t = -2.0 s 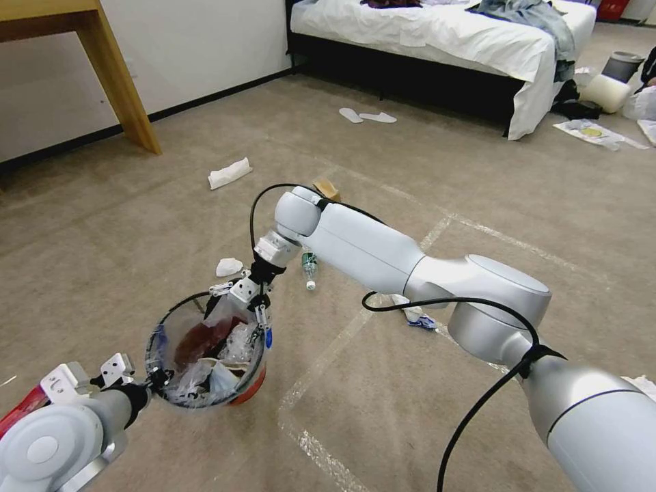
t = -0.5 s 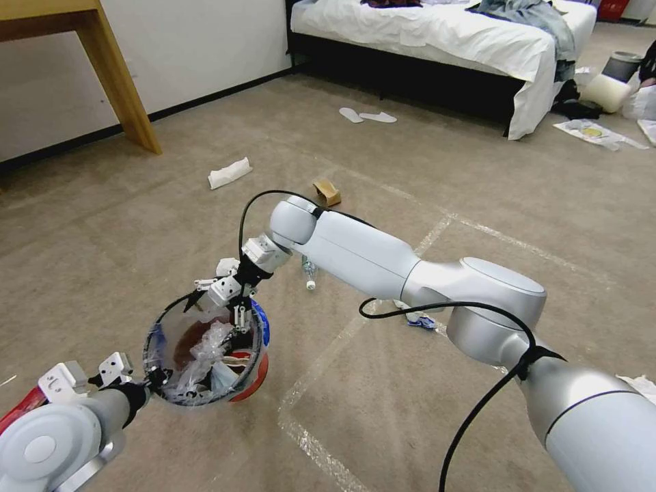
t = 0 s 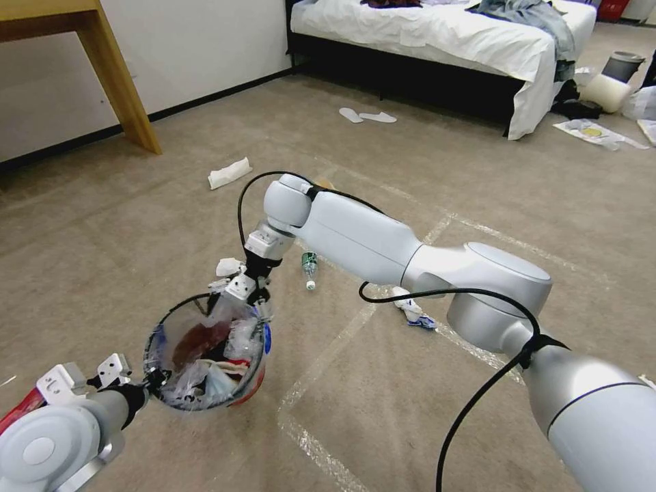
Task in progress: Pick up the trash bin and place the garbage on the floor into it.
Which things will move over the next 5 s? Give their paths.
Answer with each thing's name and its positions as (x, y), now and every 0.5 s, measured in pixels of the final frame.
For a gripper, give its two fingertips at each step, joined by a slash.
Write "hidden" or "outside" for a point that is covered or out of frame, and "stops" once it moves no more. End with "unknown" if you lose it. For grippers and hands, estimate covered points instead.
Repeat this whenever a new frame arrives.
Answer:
crumpled clear plastic wrap: (241, 339) (196, 342) (199, 338) (201, 348) (207, 338) (197, 343) (193, 345) (196, 341) (218, 327) (229, 324) (207, 320)
robot's right gripper: (211, 312)/(253, 336) (174, 308)/(209, 345) (175, 306)/(209, 343) (183, 310)/(216, 345) (170, 313)/(207, 349) (174, 309)/(207, 346) (174, 308)/(205, 346) (173, 308)/(200, 349) (204, 293)/(235, 328) (219, 282)/(247, 318) (188, 280)/(214, 322)

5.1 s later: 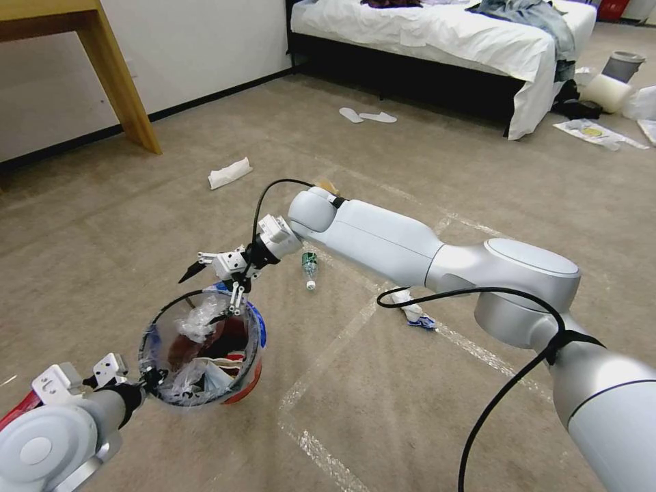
crumpled clear plastic wrap: (201, 320) (202, 328) (216, 339) (194, 360) (192, 352) (194, 334) (220, 330) (202, 340) (181, 344) (166, 342) (229, 338)
robot's right gripper: (183, 279)/(209, 322) (179, 293)/(209, 335) (184, 309)/(225, 343) (177, 318)/(222, 349) (162, 314)/(199, 359) (168, 295)/(206, 337) (201, 300)/(242, 329) (182, 314)/(223, 352) (143, 301)/(178, 351) (140, 305)/(164, 358) (201, 339)/(246, 374)

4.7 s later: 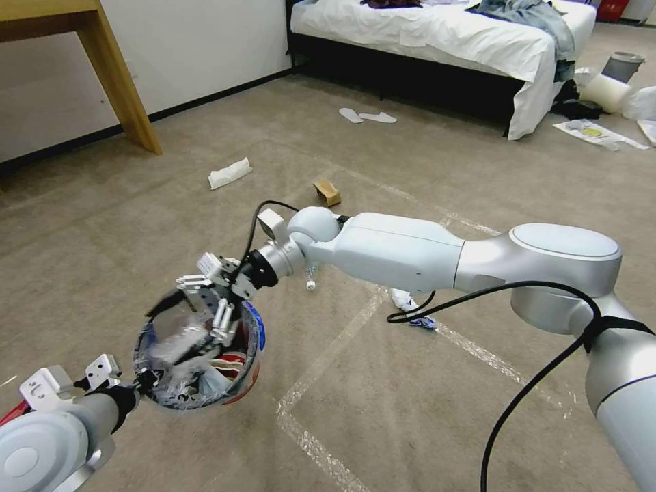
crumpled clear plastic wrap: (178, 342) (263, 335) (242, 350) (221, 369) (223, 368) (222, 366) (219, 363) (221, 361) (224, 358) stops
robot's right gripper: (147, 311)/(173, 358) (227, 317)/(272, 344) (200, 312)/(239, 349) (156, 297)/(190, 343) (157, 293)/(187, 338) (143, 207)/(160, 266) (307, 88)/(274, 121) (442, 143)/(401, 153) (509, 198)/(463, 197) (518, 233)/(470, 230) (512, 250)/(463, 249)

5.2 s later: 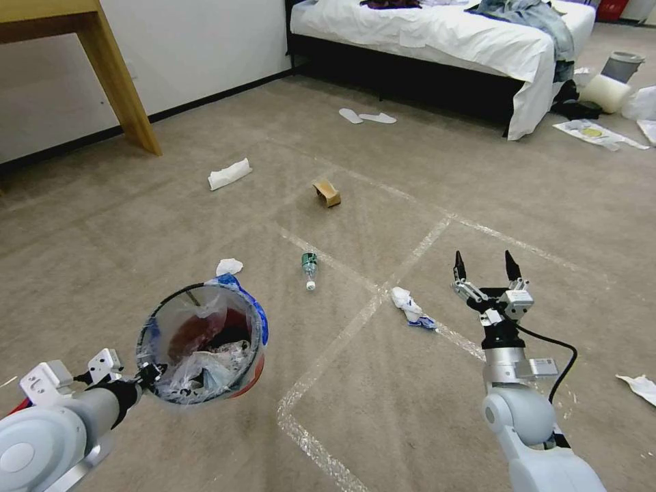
crumpled white and blue wrapper: (412, 309) (413, 312) (414, 321) (418, 337) (423, 354) (425, 362) stops
robot's right gripper: (509, 254)/(460, 254) (506, 257)/(458, 257) (506, 262)/(457, 262) (507, 263)/(457, 263) (506, 264)/(456, 265) (523, 250)/(475, 257) (488, 284)/(453, 299) (472, 326)/(439, 337) (452, 340)/(421, 349) (439, 344)/(410, 353) (437, 345)/(408, 353)

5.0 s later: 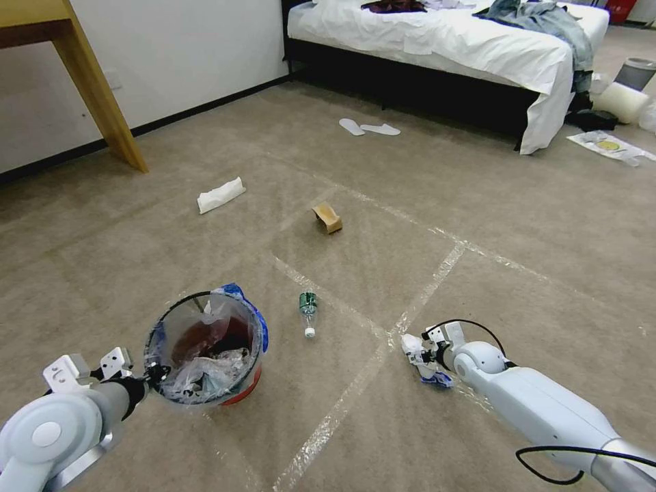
crumpled white and blue wrapper: (425, 362) (426, 362) (432, 366) (401, 298) (353, 207) (281, 190) (199, 226) (164, 298) (192, 329) (198, 331) (188, 330)
robot's right gripper: (437, 345)/(408, 353) (433, 347)/(411, 353) (429, 356)/(420, 358) (399, 311)/(399, 311) (354, 179)/(354, 179) (283, 177)/(283, 178) (194, 229)/(194, 229) (164, 304)/(164, 305) (197, 328)/(197, 328) (198, 329)/(198, 332) (193, 309)/(189, 340)

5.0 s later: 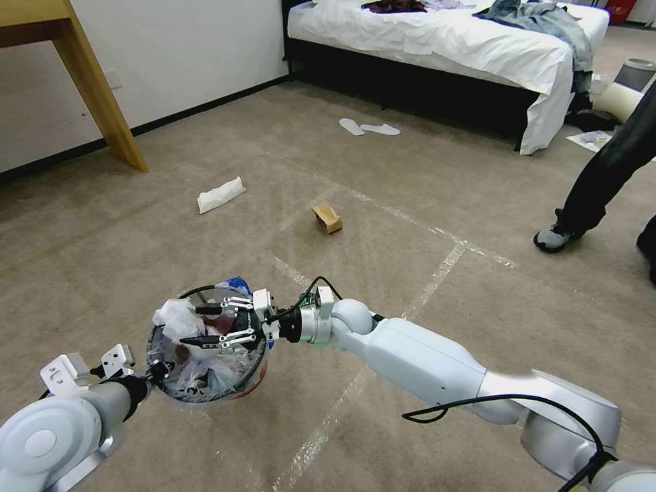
crumpled white and blue wrapper: (188, 330) (205, 314) (209, 322) (214, 329) (220, 331) (212, 344) (193, 345) (193, 334) (197, 341) (200, 352) (196, 353)
robot's right gripper: (193, 309)/(189, 340) (204, 299)/(199, 348) (206, 302)/(203, 351) (215, 315)/(215, 363) (220, 312)/(215, 355) (212, 329)/(208, 373) (198, 324)/(197, 374) (197, 313)/(203, 363) (205, 320)/(224, 366) (204, 323)/(221, 370) (187, 268)/(190, 320)

